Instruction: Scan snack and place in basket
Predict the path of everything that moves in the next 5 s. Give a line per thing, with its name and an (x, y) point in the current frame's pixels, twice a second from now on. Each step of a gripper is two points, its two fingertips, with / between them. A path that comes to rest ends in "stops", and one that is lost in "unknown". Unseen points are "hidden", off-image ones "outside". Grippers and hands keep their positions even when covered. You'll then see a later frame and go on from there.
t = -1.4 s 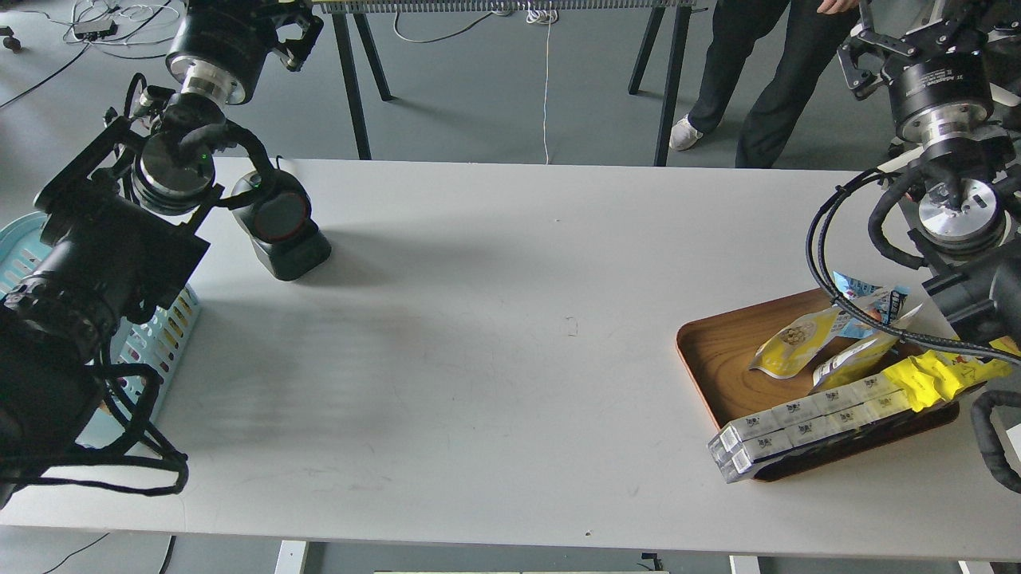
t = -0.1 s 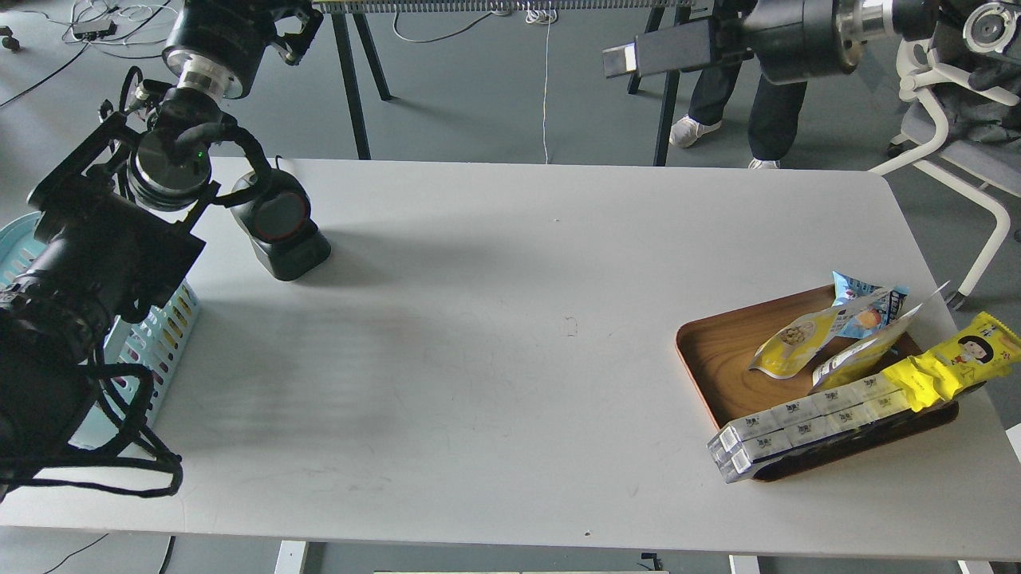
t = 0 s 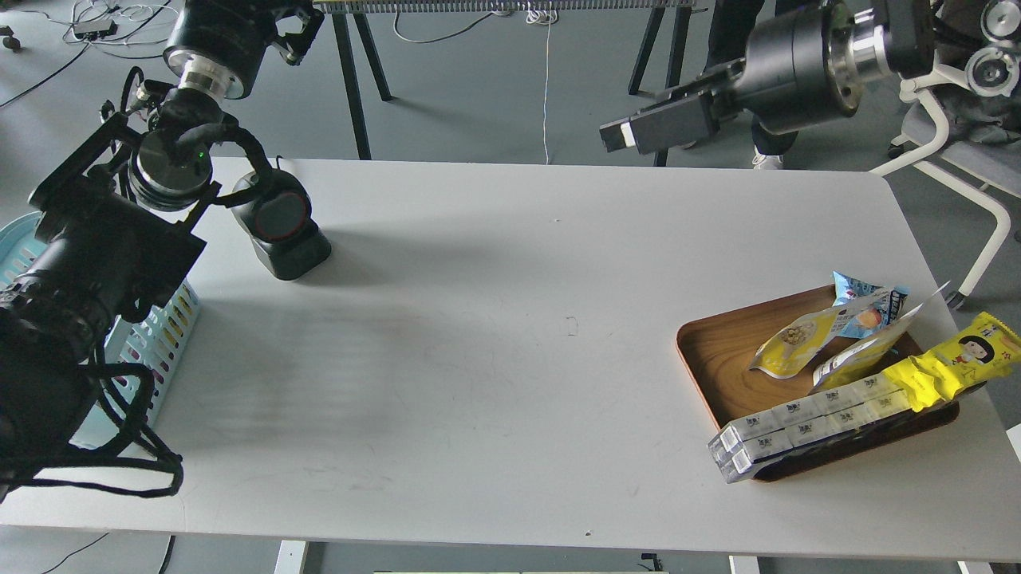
yellow and white snack pouch: (801, 340) (801, 340) (801, 340) (798, 333) (711, 299) (623, 264) (495, 299) (474, 327) (475, 333) (495, 331) (501, 330)
robot's right gripper: (606, 154)/(657, 119) (746, 356)/(748, 280) (811, 328)/(812, 277) (824, 305)/(824, 298) (805, 290)/(805, 290) (667, 237)/(667, 237) (523, 271)/(523, 271) (492, 308)/(492, 308) (493, 313)/(493, 310) (492, 311)/(492, 300) (490, 313)/(499, 244)

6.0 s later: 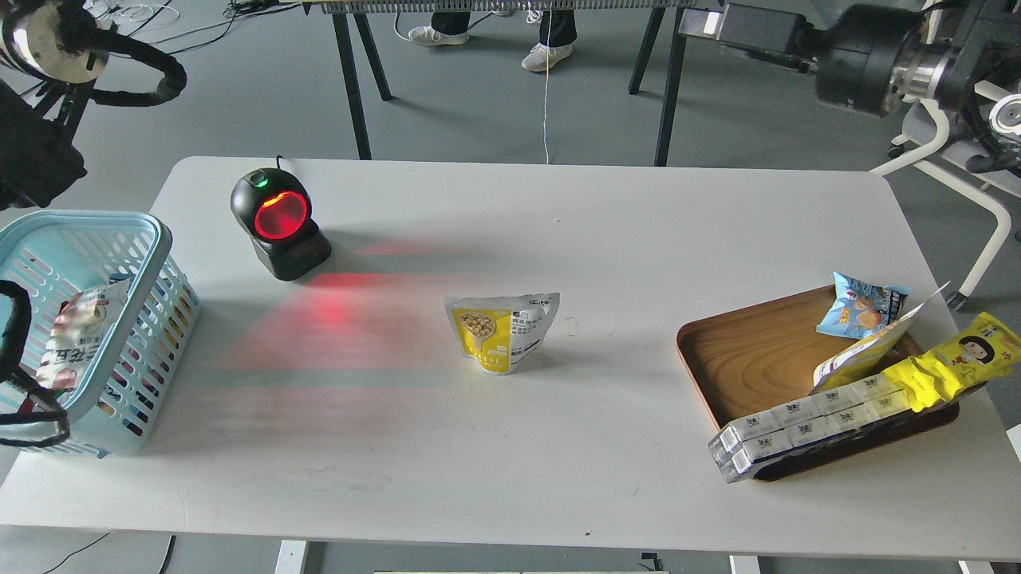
yellow and white snack pouch: (501, 330) (501, 330) (501, 330) (501, 330) (501, 330) (502, 329) (505, 331) (434, 293) (360, 260) (328, 250) (334, 251)
robot's left gripper: outside outside (543, 186)/(504, 121) (555, 321)/(536, 251) (532, 314)/(520, 279) (510, 306)/(505, 294) (509, 306)/(509, 306) (454, 262)/(454, 262) (350, 225)/(350, 225) (325, 218)/(325, 218) (336, 220)/(336, 220)
robot's right gripper: (699, 10)/(735, 38) outside/(843, 48) outside/(927, 51) outside/(892, 46) (952, 2)/(862, 48) (952, 0)/(862, 46) outside/(856, 43) outside/(879, 41) outside/(878, 37) outside/(889, 41) outside/(889, 44)

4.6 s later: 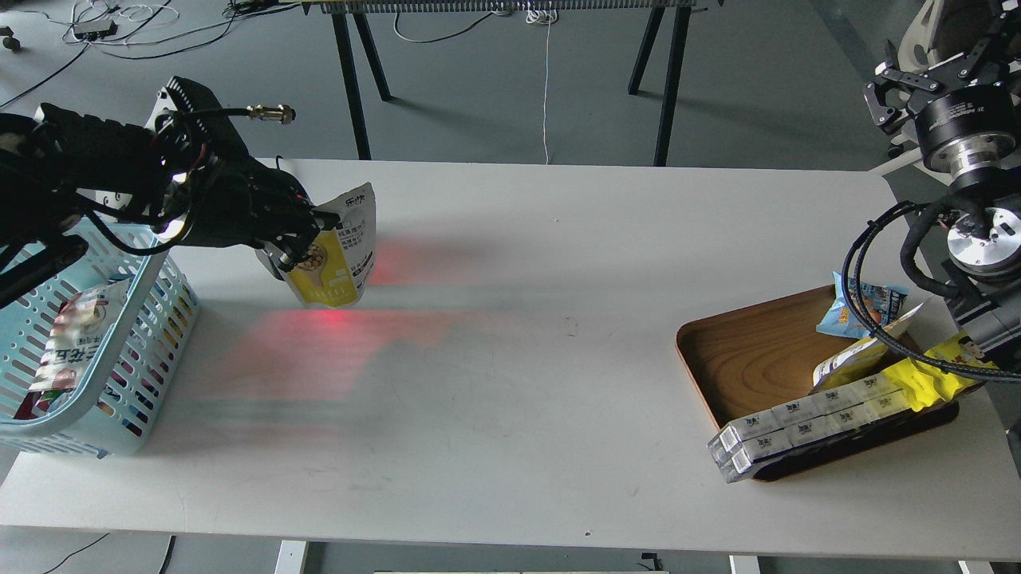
yellow and white snack pouch: (324, 249) (338, 252) (352, 256) (358, 249) (373, 243) (371, 236) (359, 235) (342, 242) (224, 202) (37, 239) (16, 336)
robot's left gripper: (326, 218)/(326, 218) (341, 222)/(341, 222) (355, 226)/(355, 226) (355, 218)/(355, 218) (369, 209)/(369, 209) (370, 206)/(370, 206) (351, 217)/(351, 217) (344, 216)/(344, 216) (215, 119)/(215, 119) outside outside
robot's right gripper: outside/(889, 43) outside/(889, 43) outside/(891, 44) outside/(894, 42) outside/(912, 40) outside/(928, 42) outside/(930, 40) outside/(955, 28) outside/(946, 31) outside/(936, 34) outside/(932, 33)

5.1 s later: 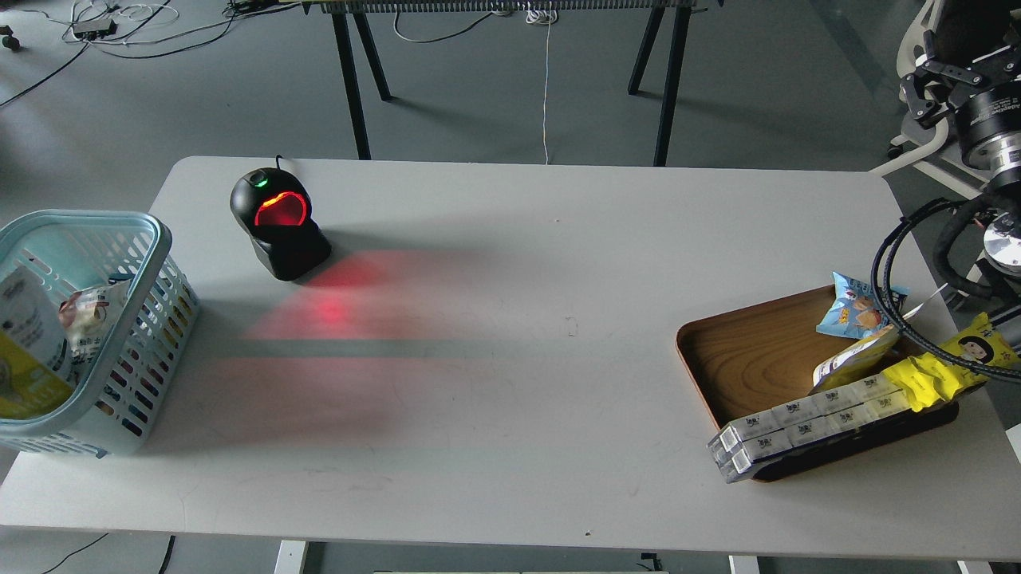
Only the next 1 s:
robot's left gripper: outside (7, 52)/outside outside
robot's right gripper: outside/(933, 33) outside/(944, 29) outside

